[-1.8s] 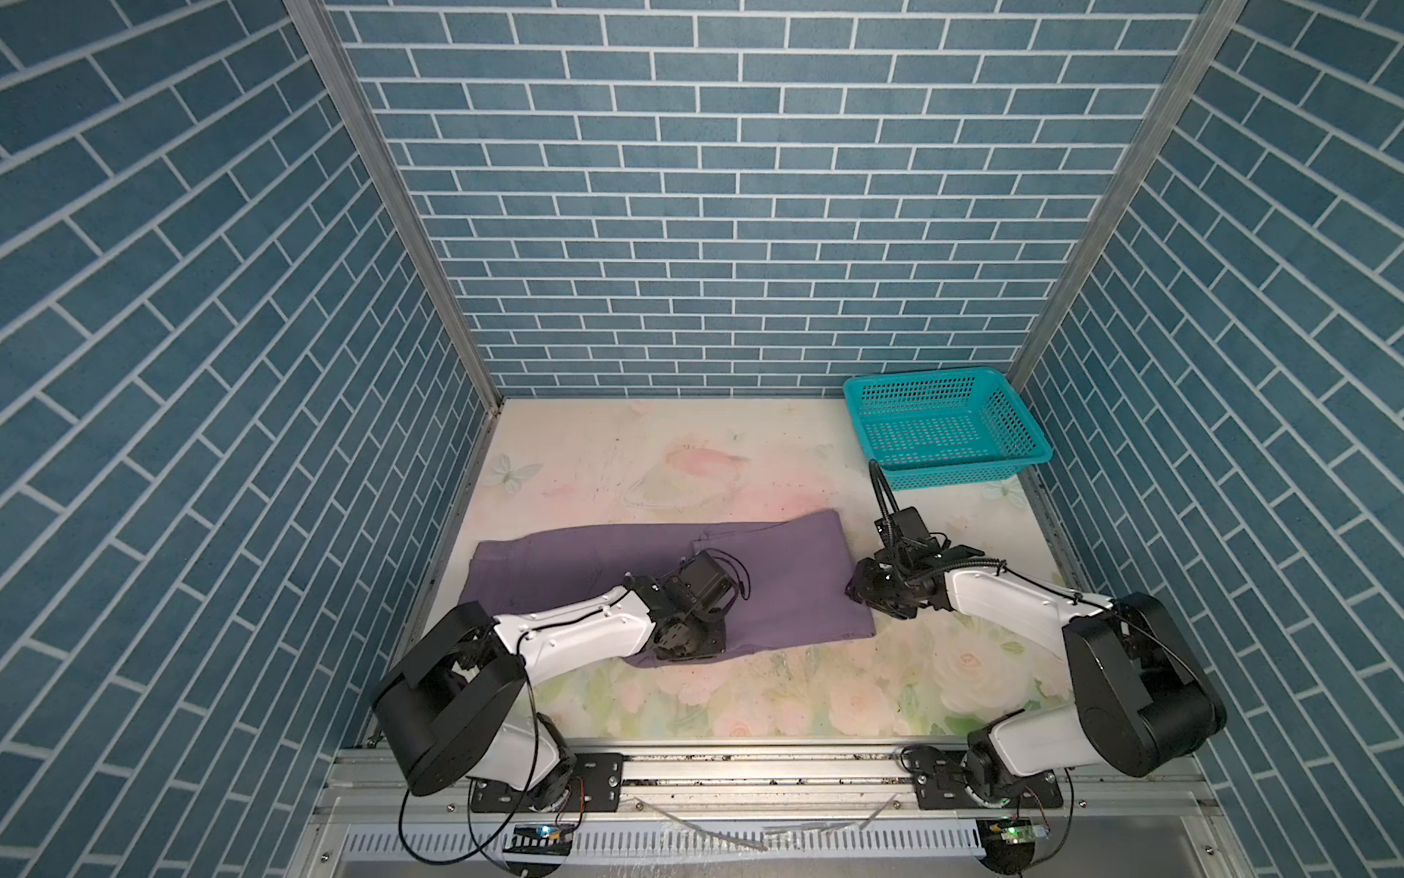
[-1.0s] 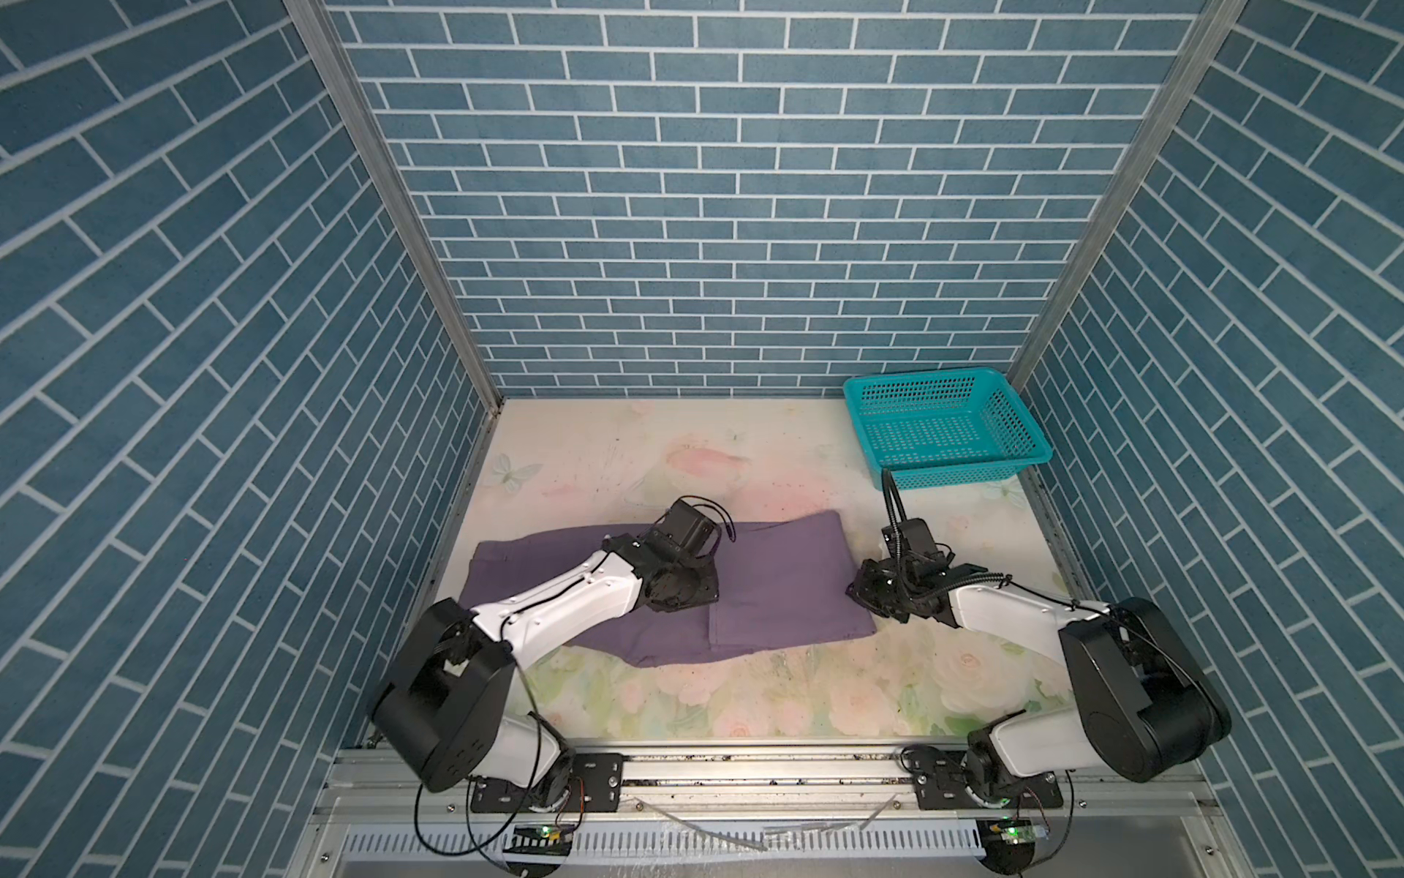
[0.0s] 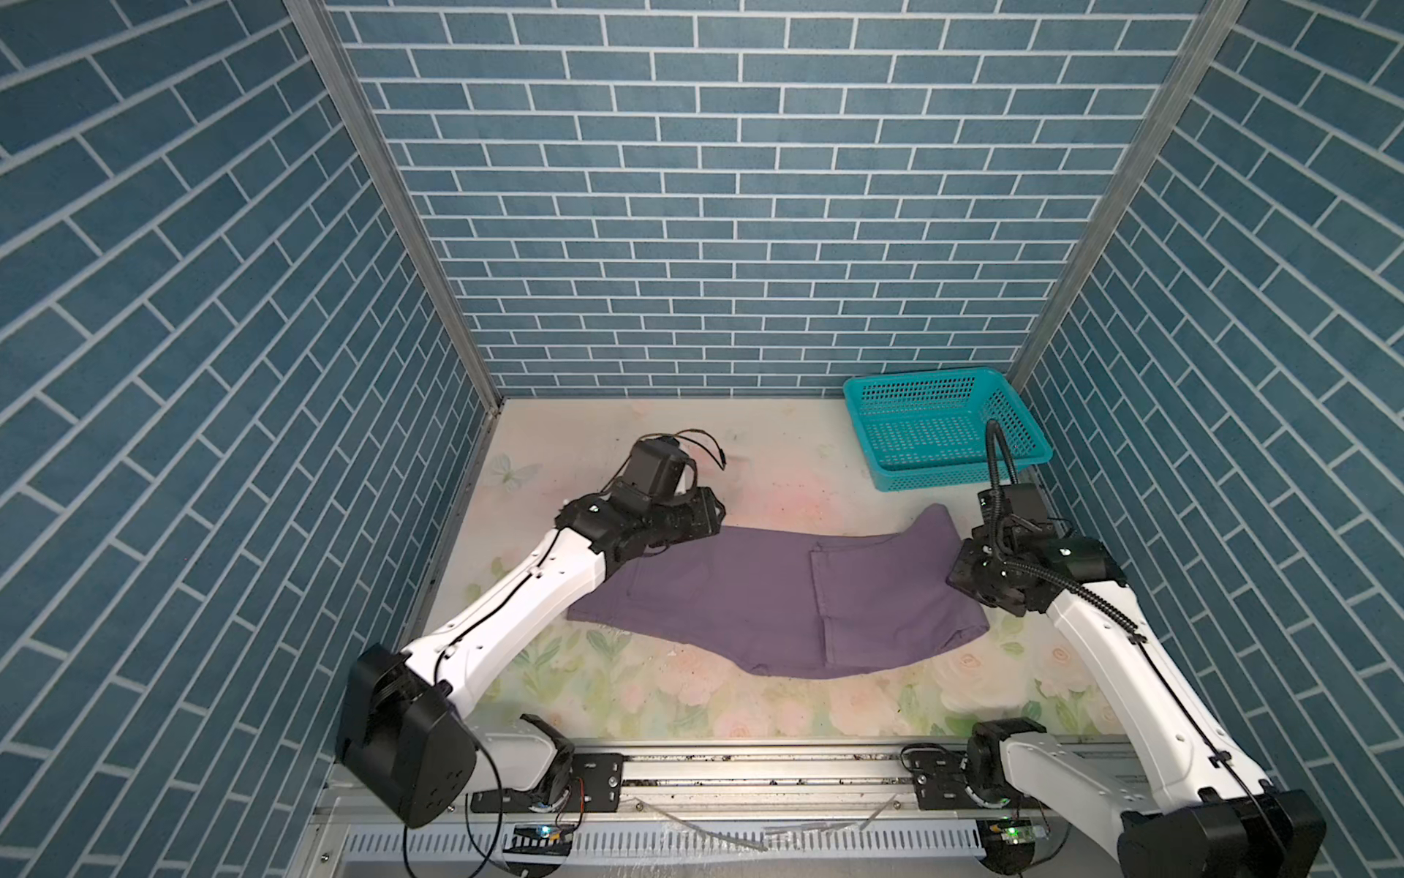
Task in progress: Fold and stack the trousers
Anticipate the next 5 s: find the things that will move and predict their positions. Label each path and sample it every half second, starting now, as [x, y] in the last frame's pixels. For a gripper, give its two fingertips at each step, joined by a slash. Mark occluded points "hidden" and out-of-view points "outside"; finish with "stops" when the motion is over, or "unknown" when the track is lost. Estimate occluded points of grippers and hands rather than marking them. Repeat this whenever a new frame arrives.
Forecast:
purple trousers: [790, 595] [797, 594] [805, 593] [810, 593] [810, 593] [814, 593] [782, 599] [756, 605] stops
robot's left gripper: [699, 517]/[724, 511] [631, 548]/[656, 537] [633, 555]/[662, 542] [631, 572]/[660, 559] [630, 577]/[663, 563] [628, 591]/[659, 579] [611, 578]/[615, 576] [538, 575]/[565, 556] [689, 553]/[724, 550] [749, 589]/[787, 592] [768, 591]/[791, 592]
robot's right gripper: [967, 580]/[968, 581] [992, 539]/[994, 540] [971, 539]/[972, 540] [967, 561]/[969, 562] [982, 566]/[983, 567] [989, 586]/[990, 587] [959, 598]/[961, 599] [924, 613]/[936, 624] [959, 576]/[960, 577] [909, 628]/[909, 628] [895, 627]/[895, 627]

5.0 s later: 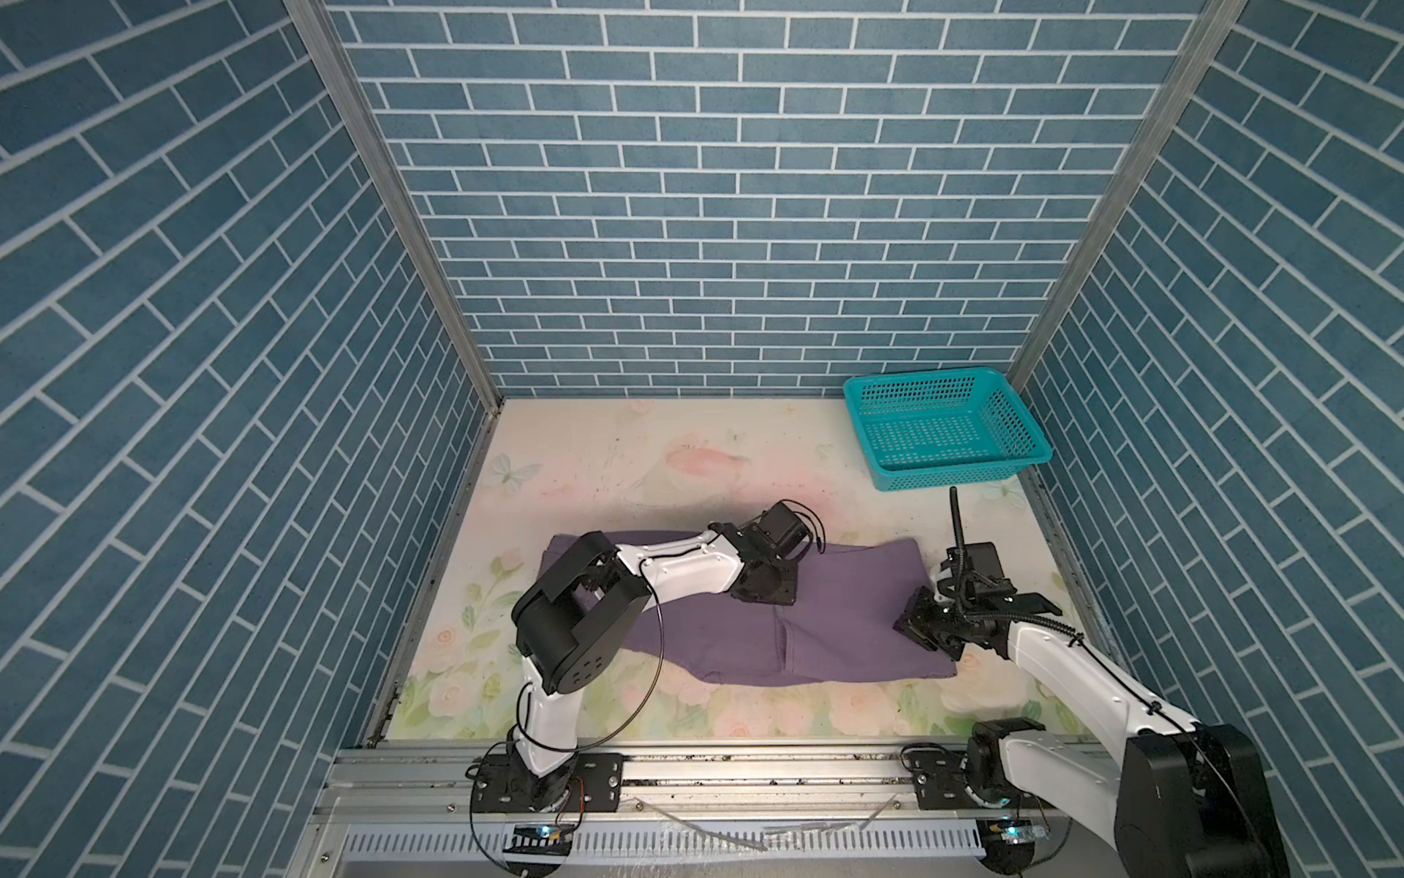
robot's left gripper: [768, 591]/[791, 592] [790, 582]/[791, 582] [766, 564]/[767, 564] [739, 568]/[773, 567] [742, 636]/[780, 643] [760, 648]/[794, 657] [791, 640]/[792, 640] [769, 644]/[770, 645] [739, 643]/[782, 658] [776, 604]/[800, 609] [762, 607]/[781, 609]
robot's right gripper: [895, 627]/[895, 627] [913, 612]/[913, 612] [921, 612]/[921, 612] [921, 615]/[921, 615] [918, 618]/[919, 618] [918, 617]/[920, 619] [920, 617]/[922, 619] [920, 616]/[923, 619] [914, 612]/[930, 625] [915, 630]/[930, 642] [934, 620]/[941, 626]

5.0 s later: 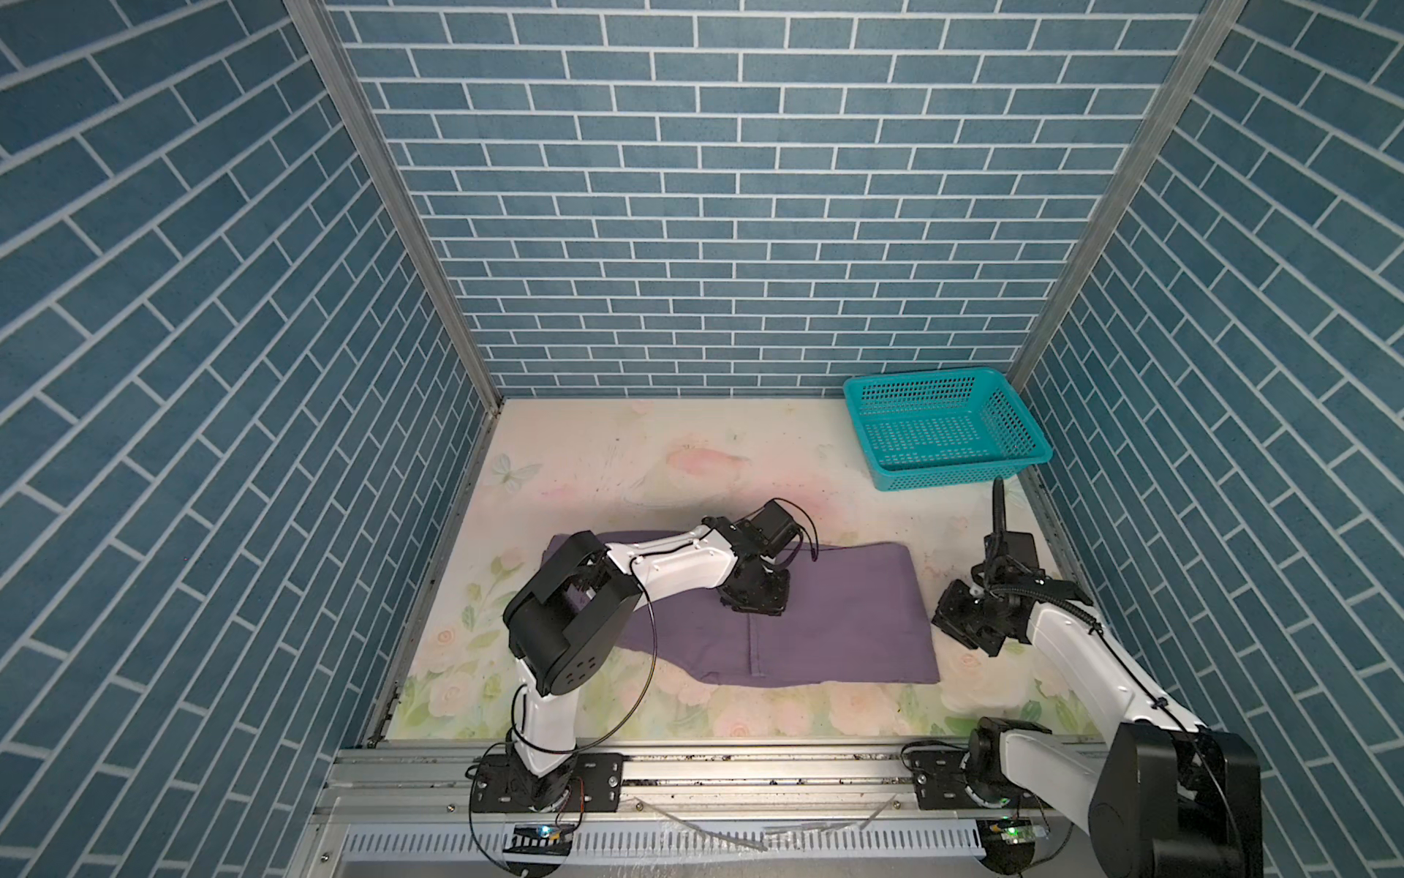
robot's left gripper: [762, 607]/[781, 609] [788, 573]/[797, 574] [776, 584]/[783, 585] [774, 579]/[782, 579] [772, 566]/[779, 567] [766, 574]/[773, 575] [772, 559]/[781, 560] [770, 576]/[779, 576] stops
robot's right gripper: [933, 620]/[941, 626] [920, 574]/[920, 574] [909, 580]/[909, 580] [921, 561]/[921, 561] [888, 564]/[888, 564] [888, 554]/[888, 554] [914, 581]/[926, 589] [904, 608]/[933, 627] [914, 611]/[914, 612] [923, 610]/[924, 611] [943, 605]/[943, 605]

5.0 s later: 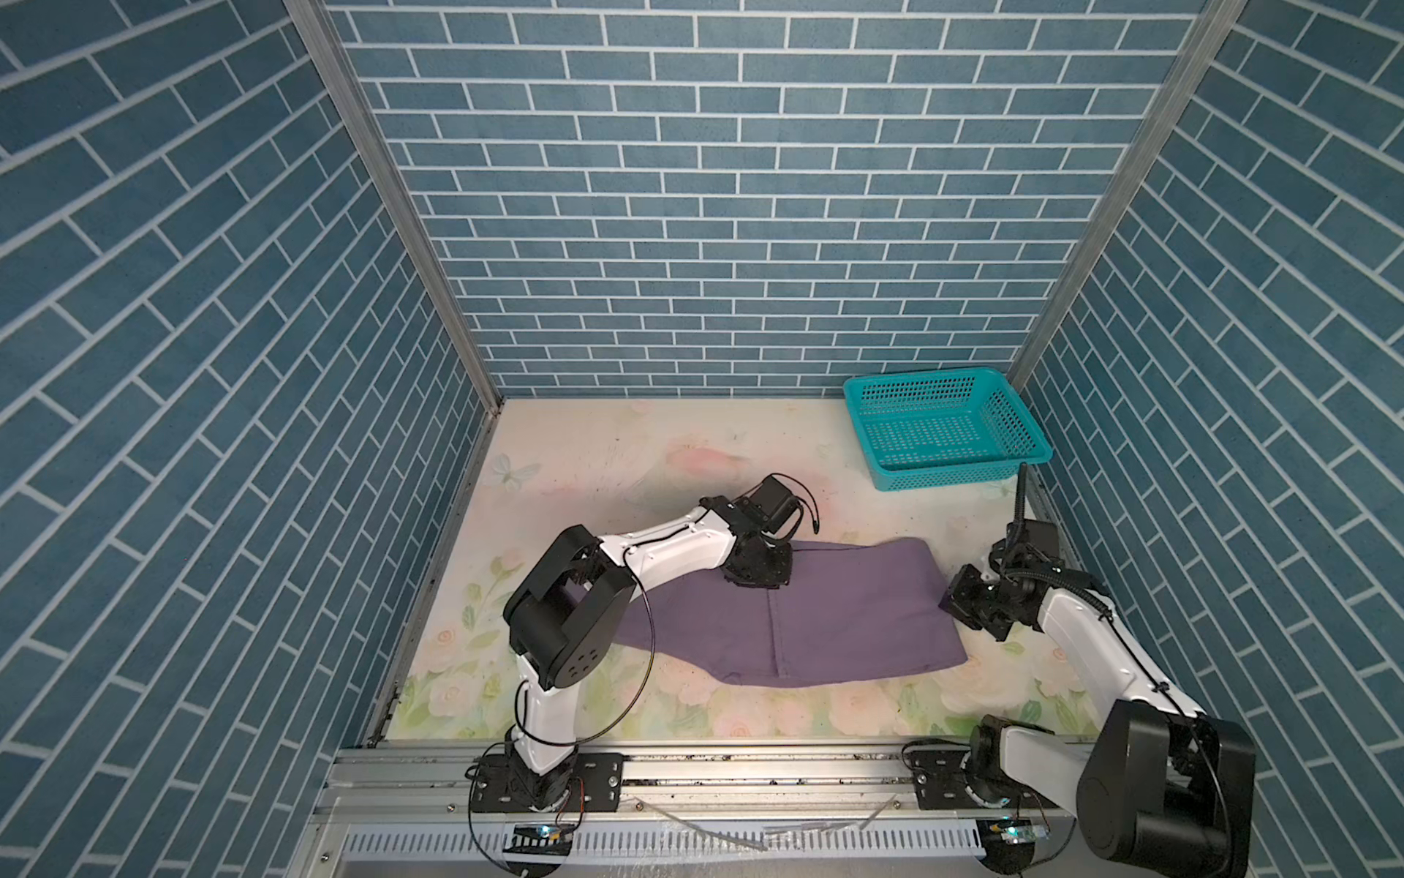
purple trousers: [770, 608] [801, 599] [817, 592] [814, 587] [795, 583] [779, 582] [775, 580] [793, 570] [806, 562] [800, 565] [786, 573]
robot's left gripper: [772, 581]/[781, 582] [785, 552]/[794, 553] [729, 551]/[738, 550] [673, 563]/[682, 562] [657, 576]/[666, 575] [634, 587]/[649, 584] [617, 600]/[636, 596] [636, 600]/[652, 596] [677, 604]/[693, 599] [676, 576]/[710, 567] [652, 593]/[683, 583]
robot's right gripper: [943, 605]/[943, 605] [971, 573]/[972, 573] [984, 550]/[985, 550] [970, 533]/[970, 533] [904, 507]/[904, 507] [857, 494]/[858, 495] [850, 489]/[851, 489] [862, 469]/[863, 469] [891, 461]/[892, 461] [846, 487]/[846, 487] [804, 510]/[804, 511]

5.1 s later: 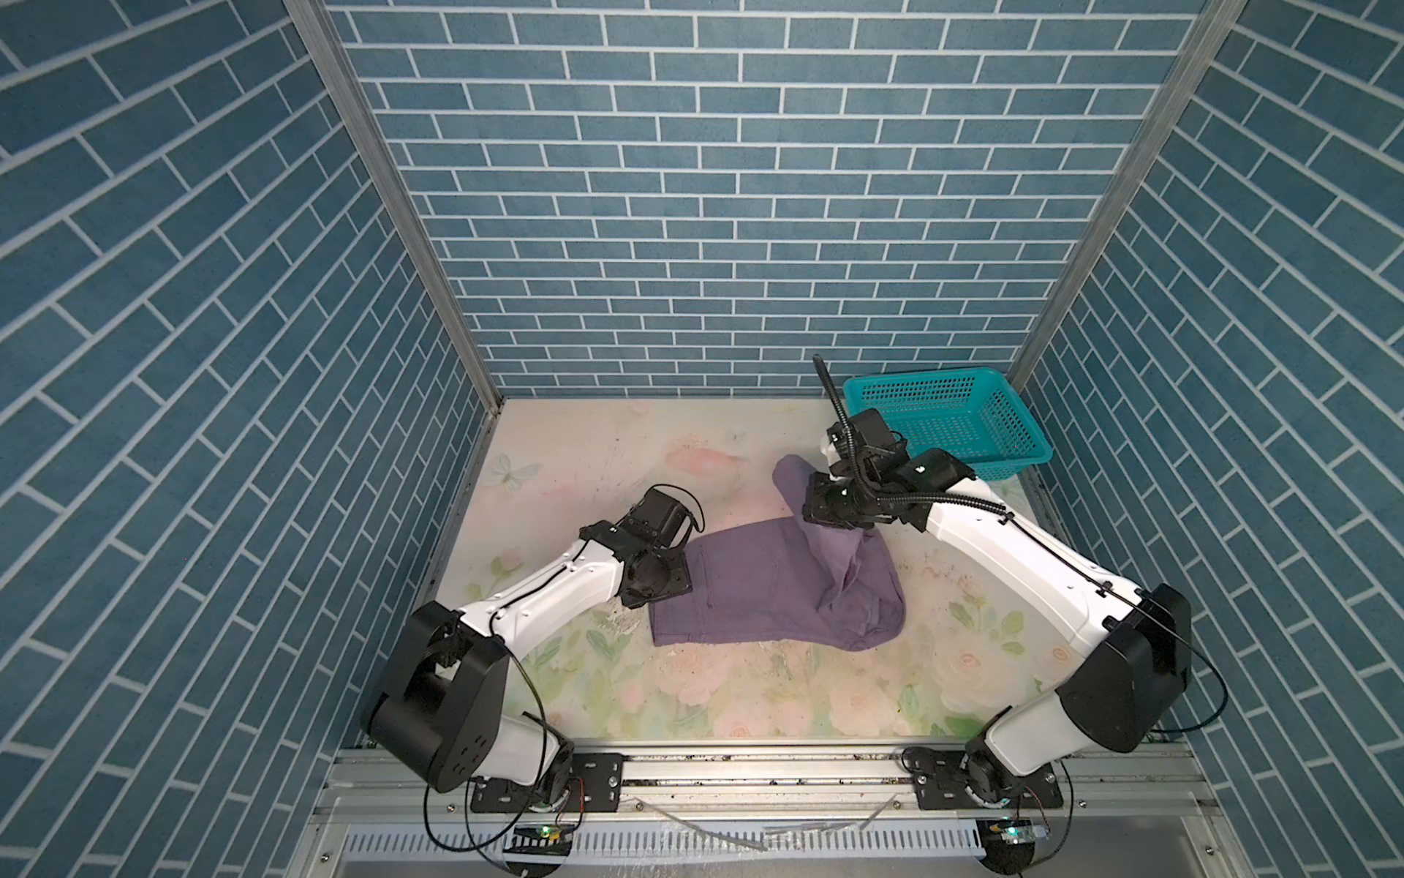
purple trousers: [783, 575] [782, 575] [781, 575] [774, 582] [767, 586] [763, 587] [766, 584] [766, 584] [766, 584] [766, 582] [750, 582]
robot's left gripper: [654, 592]/[685, 582] [676, 576]/[707, 569] [671, 560]/[705, 552] [630, 596]/[667, 584] [639, 611]/[659, 604] [645, 609]/[663, 602] [638, 613]/[658, 604] [650, 575]/[678, 562] [681, 579]/[703, 570] [695, 570]/[696, 570] [677, 547]/[679, 546]
robot's right gripper: [804, 510]/[804, 510] [819, 488]/[819, 488] [808, 494]/[808, 494] [759, 525]/[759, 525] [722, 545]/[722, 544] [691, 577]/[691, 577] [676, 560]/[693, 557] [804, 564]/[825, 566] [850, 628]/[850, 628] [866, 608]/[866, 608] [884, 580]/[884, 580]

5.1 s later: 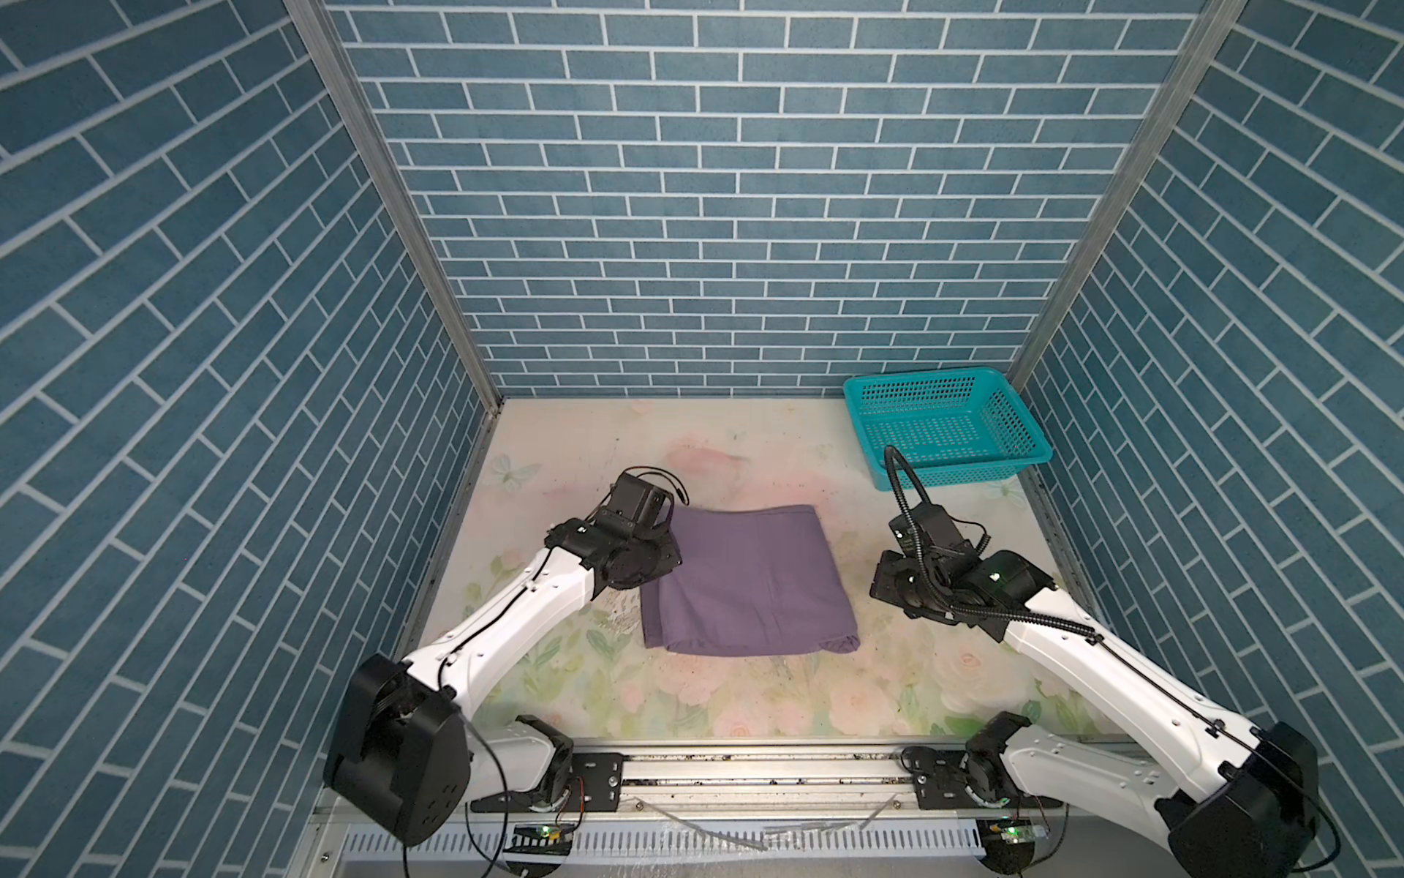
purple trousers: [746, 582] [746, 586] [747, 586] [747, 586] [746, 586] [746, 586] [715, 568] [684, 557] [680, 555] [679, 553] [660, 547]
robot's left gripper: [664, 560]/[668, 558] [621, 556]/[638, 547] [661, 620]/[665, 618] [651, 605]/[655, 603] [639, 575]/[677, 568] [670, 613]/[713, 607] [638, 594]/[679, 580] [610, 562]/[652, 547] [671, 568]/[720, 566] [674, 583]/[718, 575] [641, 564]/[682, 551]
robot's right gripper: [882, 581]/[882, 581] [872, 593]/[873, 593] [825, 602]/[825, 602] [835, 611]/[835, 611] [826, 591]/[862, 595] [802, 615]/[840, 615] [763, 585]/[799, 585] [731, 567]/[765, 564] [840, 529]/[884, 529] [889, 556]/[934, 564] [875, 553]/[920, 559]

